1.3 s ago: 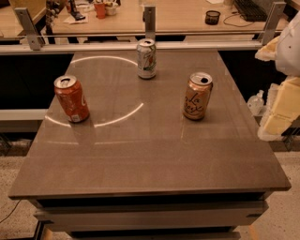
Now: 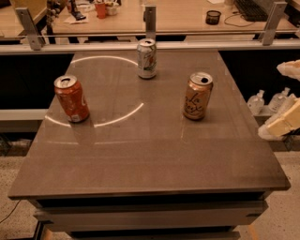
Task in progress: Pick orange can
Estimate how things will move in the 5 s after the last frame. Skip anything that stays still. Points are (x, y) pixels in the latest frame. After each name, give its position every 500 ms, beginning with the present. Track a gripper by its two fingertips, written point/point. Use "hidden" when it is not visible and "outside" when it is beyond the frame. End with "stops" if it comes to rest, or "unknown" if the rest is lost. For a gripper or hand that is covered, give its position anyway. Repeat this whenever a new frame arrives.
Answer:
robot gripper: (260, 133)/(278, 67) (250, 135)/(271, 73) (240, 136)/(264, 79) (235, 137)/(261, 82) (230, 137)/(259, 85) (220, 133)/(251, 86) (210, 130)/(244, 86) (198, 125)/(232, 84) (187, 121)/(220, 82) (183, 109)/(207, 85) (182, 100)/(201, 82)

